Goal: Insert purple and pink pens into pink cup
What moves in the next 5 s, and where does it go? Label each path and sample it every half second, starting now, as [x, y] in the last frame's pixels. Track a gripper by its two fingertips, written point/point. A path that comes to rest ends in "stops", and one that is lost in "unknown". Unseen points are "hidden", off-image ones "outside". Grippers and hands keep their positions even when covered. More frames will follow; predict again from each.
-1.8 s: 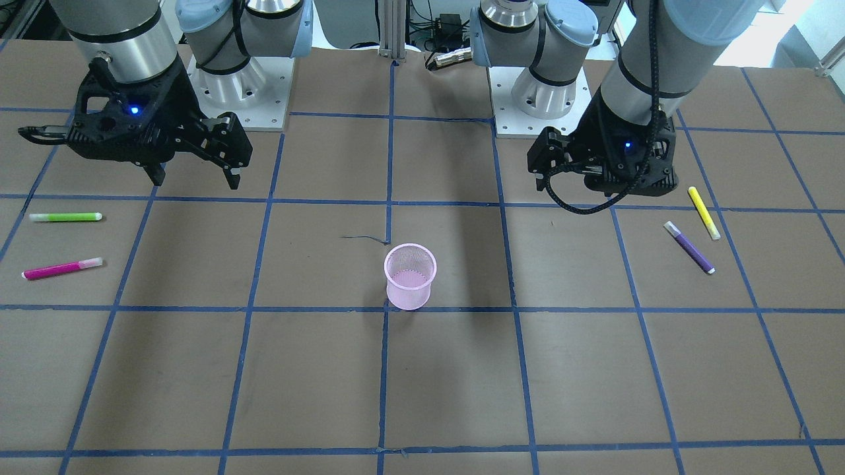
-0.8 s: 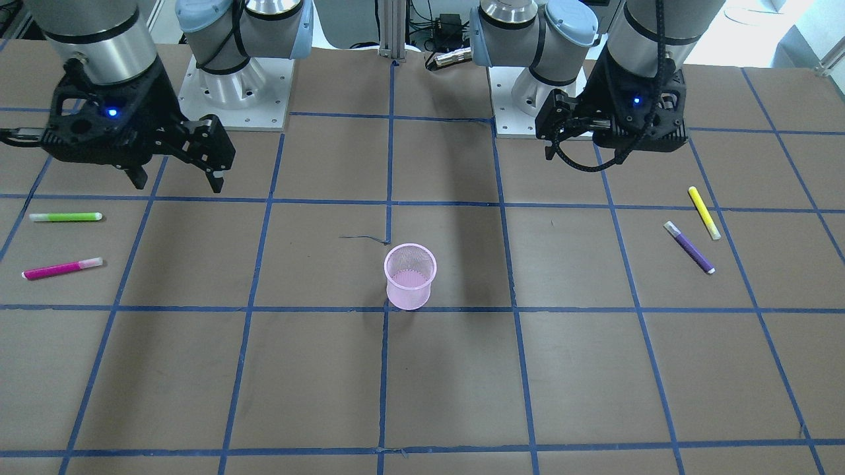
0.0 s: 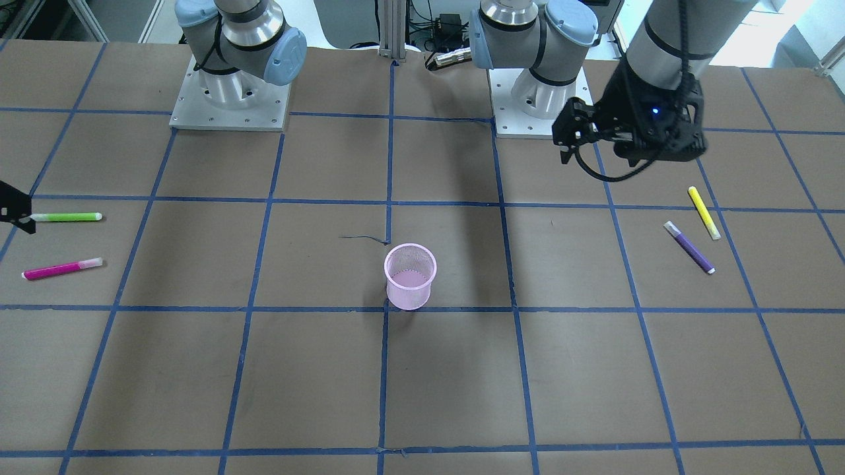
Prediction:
pink pen: [63, 269] [63, 269] [63, 269] [63, 269] [63, 269] [63, 269] [63, 269] [63, 269] [63, 269] [85, 265] [115, 260]
robot's left gripper: [638, 173]/[579, 173] [713, 210]/[663, 221] [753, 231]/[712, 246] [751, 250]/[713, 264] [743, 258]/[707, 272] [736, 265]/[702, 279] [725, 267]/[695, 280] [723, 267]/[694, 279] [717, 269]/[694, 278] [715, 269]/[694, 278] [706, 271]/[700, 274]
robot's right gripper: [22, 234]/outside [13, 233]/outside [49, 251]/[25, 295] [55, 259]/[35, 301] [44, 248]/[35, 287] [40, 253]/[37, 285] [43, 254]/[37, 285] [45, 256]/[40, 285] [49, 261]/[45, 283] [46, 267]/[45, 274] [30, 268]/[27, 276]

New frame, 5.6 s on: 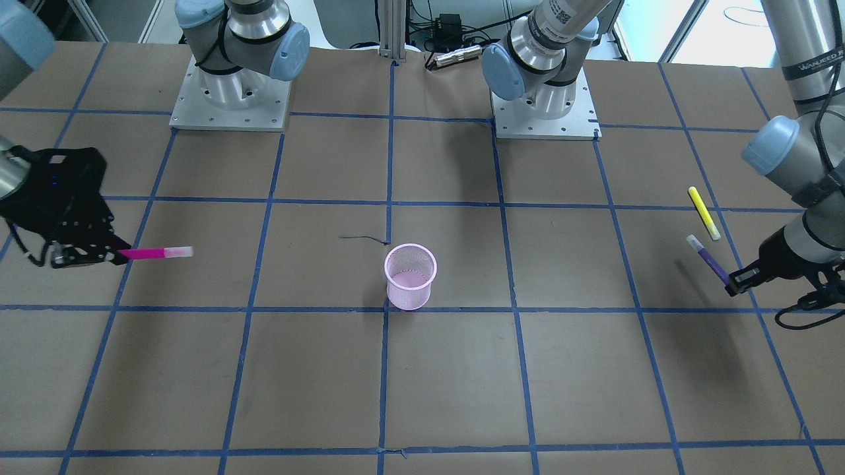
pink pen: [152, 253] [251, 249] [343, 245] [361, 252] [378, 259] [392, 267] [398, 274] stops
purple pen: [712, 263] [709, 269] [706, 276] [703, 277] [699, 279] [697, 280] [693, 281] [677, 287] [660, 293] [593, 289] [509, 281]
robot's left gripper: [734, 289]/[727, 292] [733, 306]/[725, 308] [731, 306]/[723, 309] [727, 308]/[719, 310] [721, 309]/[714, 311] [720, 310]/[713, 312] [721, 310]/[713, 312] [718, 316]/[709, 317] [694, 327]/[684, 328] [620, 322]/[610, 323] [532, 319]/[521, 320]
robot's right gripper: [122, 251]/[120, 260] [250, 231]/[249, 240] [320, 236]/[320, 245] [356, 244]/[356, 253] [366, 254]/[366, 262] [378, 257]/[378, 265] [382, 259]/[383, 270] [380, 244]/[383, 281] [338, 223]/[328, 268] [257, 177]/[222, 223] [263, 164]/[203, 194]

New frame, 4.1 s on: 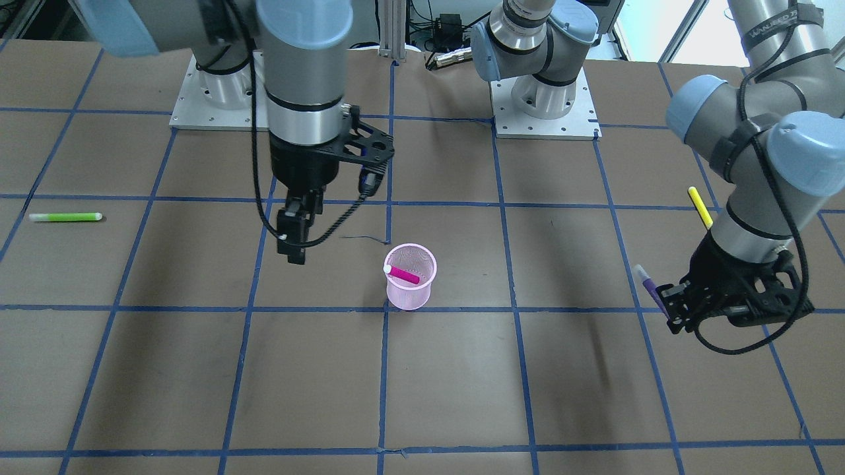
purple pen: [656, 294] [572, 287] [489, 279] [444, 275] [433, 275] [424, 274] [421, 274] stops
robot's left gripper: [680, 328]/[671, 329] [597, 320]/[586, 320] [508, 314]/[497, 314] [451, 299]/[441, 301] [438, 296]/[429, 298] [440, 292]/[430, 294] [439, 294]/[430, 296] [437, 295]/[427, 297] [458, 284]/[407, 294] [507, 283]/[448, 290] [546, 237]/[485, 243]
robot's right gripper: [317, 214]/[300, 260] [254, 169]/[214, 213] [264, 165]/[200, 191] [265, 173]/[194, 178] [266, 170]/[197, 169] stops

